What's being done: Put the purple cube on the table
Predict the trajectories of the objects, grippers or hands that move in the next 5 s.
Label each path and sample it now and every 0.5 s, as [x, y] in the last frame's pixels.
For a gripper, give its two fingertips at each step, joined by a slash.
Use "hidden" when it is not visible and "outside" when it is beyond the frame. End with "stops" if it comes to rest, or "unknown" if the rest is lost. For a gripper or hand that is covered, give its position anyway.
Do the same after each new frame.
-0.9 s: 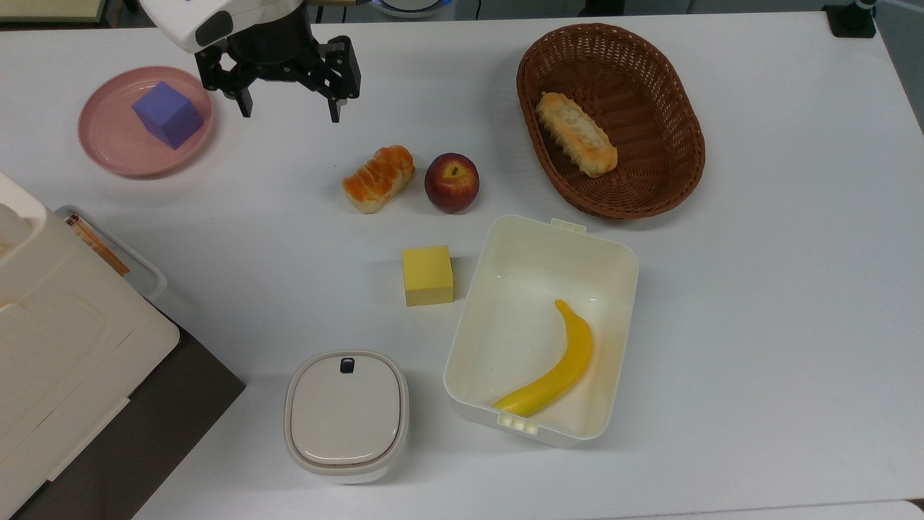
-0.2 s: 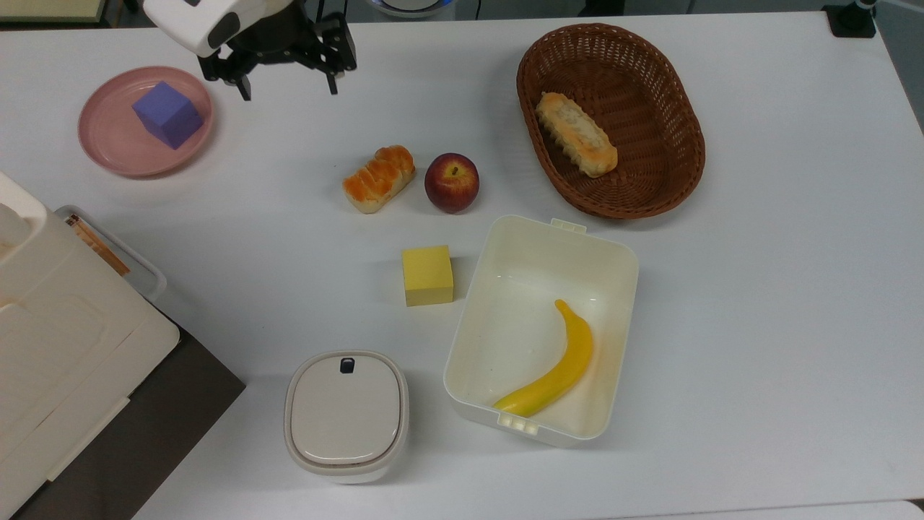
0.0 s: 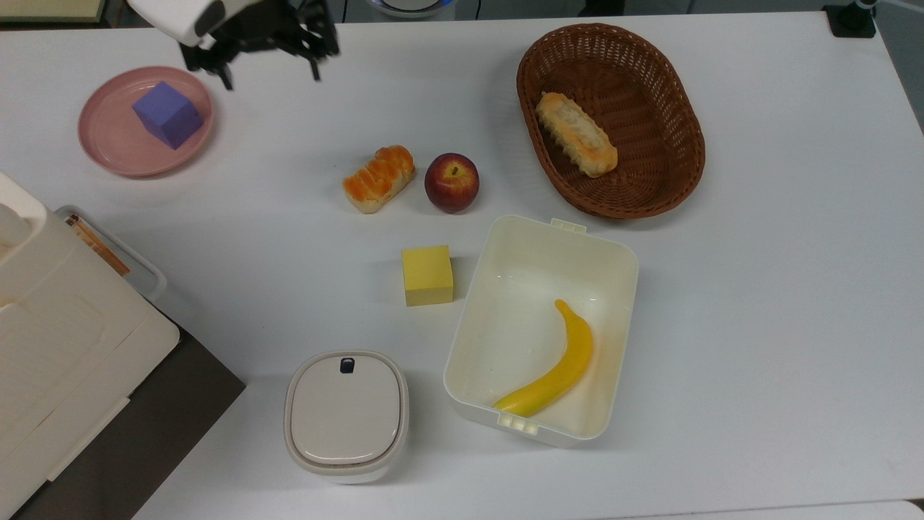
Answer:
gripper: [228, 82]/[307, 75] [147, 52]/[223, 34] [98, 54]/[162, 27] [108, 90]/[165, 63] [117, 107]/[170, 79] [122, 118]/[172, 90] [131, 111]/[158, 97] [121, 101]/[138, 92] [116, 101]/[158, 79] [123, 118]/[176, 87] [125, 126]/[176, 95]

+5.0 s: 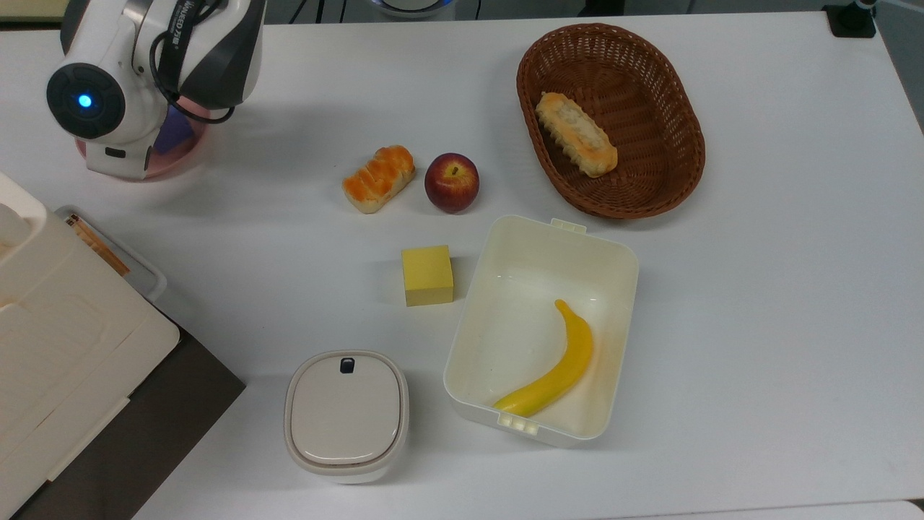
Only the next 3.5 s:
purple cube: [160, 120] [161, 119] [162, 119] [162, 120] [162, 120] [160, 121] [186, 135] [273, 181]
gripper: [125, 126]/[176, 95] [129, 121]/[165, 99] [128, 117]/[153, 102] [112, 122]/[163, 92] [123, 128]/[174, 97] [136, 132]/[167, 115] [136, 126]/[172, 109] [249, 165]/[289, 156]

